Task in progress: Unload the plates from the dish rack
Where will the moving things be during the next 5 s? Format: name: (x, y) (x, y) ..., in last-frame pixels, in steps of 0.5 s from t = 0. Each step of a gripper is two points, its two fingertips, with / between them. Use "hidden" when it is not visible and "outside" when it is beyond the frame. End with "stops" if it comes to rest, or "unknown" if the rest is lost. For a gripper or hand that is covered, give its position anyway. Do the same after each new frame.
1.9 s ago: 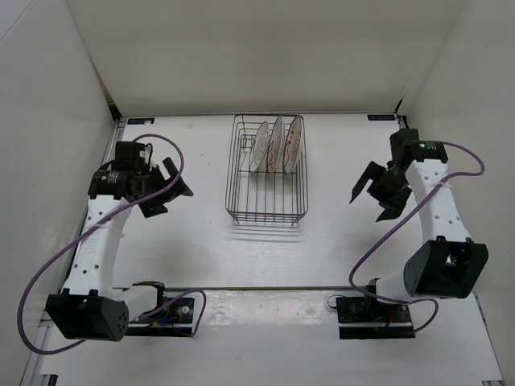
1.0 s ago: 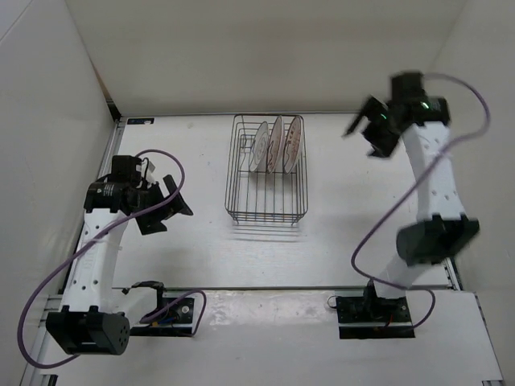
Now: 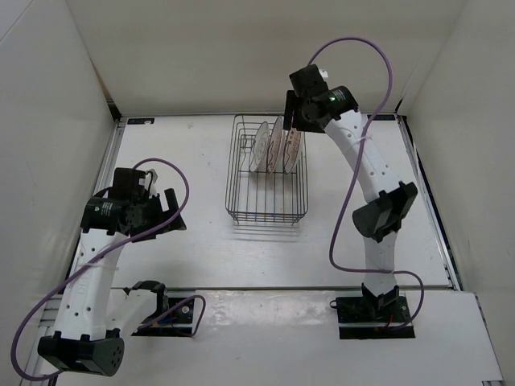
orange sunburst plate: (294, 145) (295, 144) (298, 141) (312, 111) (344, 118) (357, 157) (353, 182) (352, 192) stops
robot's left gripper: (156, 235)/(184, 226) (156, 238)/(184, 229) (157, 242)/(185, 234) (158, 242)/(186, 234) (162, 244)/(190, 236) (163, 248)/(191, 240) (161, 250)/(190, 241) (162, 250)/(190, 241) (162, 250)/(190, 241) (159, 250)/(188, 241) (158, 250)/(186, 243)
robot's right gripper: (290, 127)/(312, 129) (305, 136)/(307, 136) (309, 132)/(309, 132) (316, 93)/(316, 93) (412, 123)/(412, 123) (381, 170)/(381, 170) (375, 188)/(377, 189) (369, 204)/(379, 214) (330, 100)/(347, 104) (285, 128)/(300, 128) (282, 138)/(290, 138)

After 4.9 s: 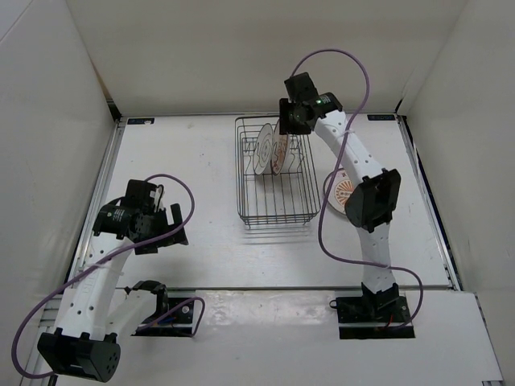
orange sunburst plate: (280, 146) (279, 144) (288, 120) (346, 127) (361, 161) (354, 180) (351, 191) stops
robot's left gripper: (158, 250)/(186, 242) (156, 251)/(185, 245) (156, 251)/(186, 246) (156, 252)/(186, 247) (156, 252)/(186, 247) (157, 252)/(186, 248) (157, 252)/(187, 248) (160, 251)/(189, 247) (175, 190)/(185, 187) (219, 134)/(244, 129) (256, 143)/(279, 142)
robot's right gripper: (282, 133)/(294, 133) (284, 143)/(286, 143) (289, 120)/(291, 120) (408, 106)/(410, 108) (374, 172)/(375, 173) (363, 187)/(364, 189) (355, 189)/(373, 205) (362, 209)/(384, 224) (367, 197)/(390, 215) (362, 196)/(387, 210) (360, 196)/(388, 206)

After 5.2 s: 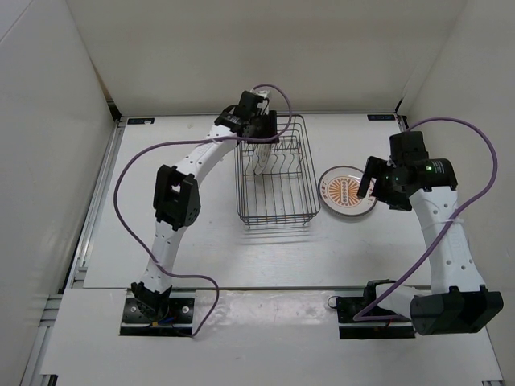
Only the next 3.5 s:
white plate with dark rings: (263, 149) (259, 136) (234, 109) (168, 180) (168, 187) (171, 190) stops
robot's left gripper: (263, 141)/(277, 141) (266, 132)/(268, 132) (234, 80)/(235, 80) (179, 170)/(180, 170) (172, 177)/(196, 181) (164, 149)/(193, 147) (144, 229)/(173, 226) (139, 233)/(169, 229)
robot's right gripper: (360, 196)/(389, 205) (357, 194)/(385, 202) (349, 189)/(378, 195) (347, 189)/(375, 195) (348, 190)/(376, 194) (347, 173)/(374, 180) (349, 166)/(376, 174) (370, 152)/(398, 163)

